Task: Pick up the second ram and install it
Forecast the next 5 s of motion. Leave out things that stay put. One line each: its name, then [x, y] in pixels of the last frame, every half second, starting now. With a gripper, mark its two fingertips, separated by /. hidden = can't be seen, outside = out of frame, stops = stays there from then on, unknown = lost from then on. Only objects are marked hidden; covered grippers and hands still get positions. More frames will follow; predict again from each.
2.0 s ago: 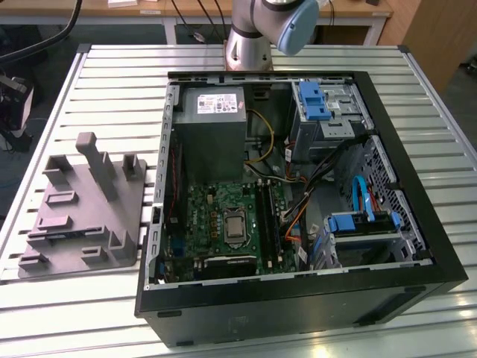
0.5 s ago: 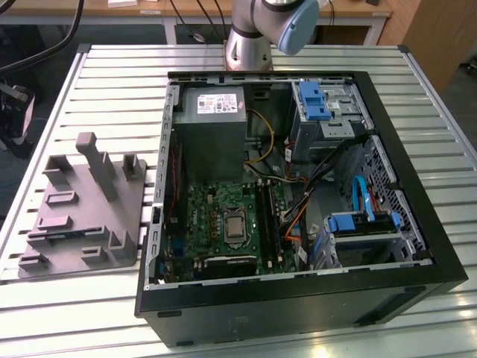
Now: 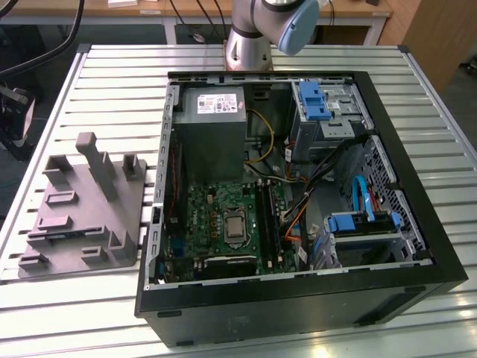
black robot gripper: [24, 160]/[29, 157] [24, 164]/[30, 161] [26, 170]/[31, 167] [27, 176]/[32, 173] [27, 179]/[33, 176] [29, 182]/[34, 179] [29, 184]/[35, 181] [31, 186]/[36, 183] [32, 189]/[37, 186] [33, 191]/[38, 188] [34, 193]/[39, 190]

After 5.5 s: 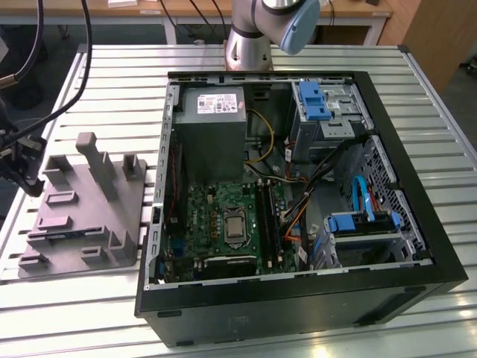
black robot gripper: [35, 195]/[40, 192] [36, 198]/[41, 195] [37, 200]/[43, 197] [39, 201]/[44, 198] [40, 204]/[45, 201] [41, 206]/[46, 203] [42, 209]/[47, 206] [43, 211]/[49, 208] [45, 214]/[50, 211] [47, 217]/[52, 214] [48, 221]/[53, 218]

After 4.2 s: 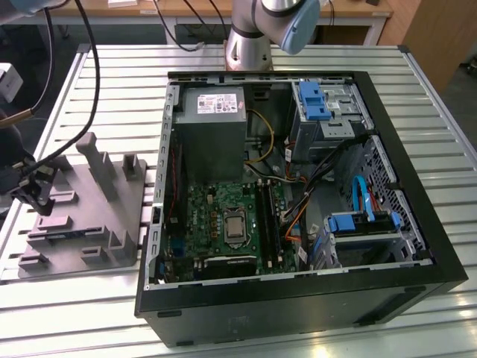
black robot gripper: [45, 215]/[51, 212] [47, 219]/[52, 216] [49, 222]/[54, 219] [51, 226]/[56, 223] [52, 228]/[58, 225] [54, 229]/[59, 226] stops

